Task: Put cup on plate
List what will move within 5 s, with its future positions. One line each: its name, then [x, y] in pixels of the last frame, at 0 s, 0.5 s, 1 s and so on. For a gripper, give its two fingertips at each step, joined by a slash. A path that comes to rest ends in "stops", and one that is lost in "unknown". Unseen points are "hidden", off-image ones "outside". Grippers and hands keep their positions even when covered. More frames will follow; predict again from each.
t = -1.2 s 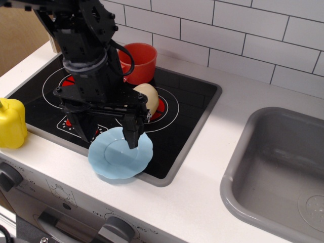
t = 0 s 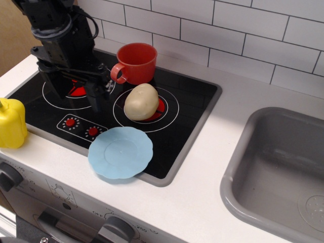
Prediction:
red cup: [136, 64] [136, 64] [136, 64] [136, 64] [130, 63] [115, 60] [100, 57] [87, 62] [87, 101] [113, 130] [125, 138]
black robot gripper: [61, 97]/[98, 110] [69, 82]/[104, 93] [79, 75]/[112, 87] [90, 72]/[122, 84] [91, 76]/[121, 86] [81, 78]/[104, 86] [70, 80]/[88, 85] [58, 90]/[72, 93] [48, 130]/[62, 136] [72, 159]/[85, 167] [85, 167]/[97, 175]

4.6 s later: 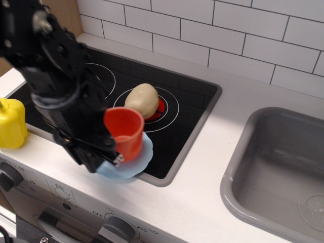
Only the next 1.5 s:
red cup: [120, 135] [126, 139] [126, 137] [124, 135]
black robot gripper: [80, 164]/[93, 172] [86, 168]/[98, 176] [82, 163]/[98, 173] [70, 150]/[104, 167]

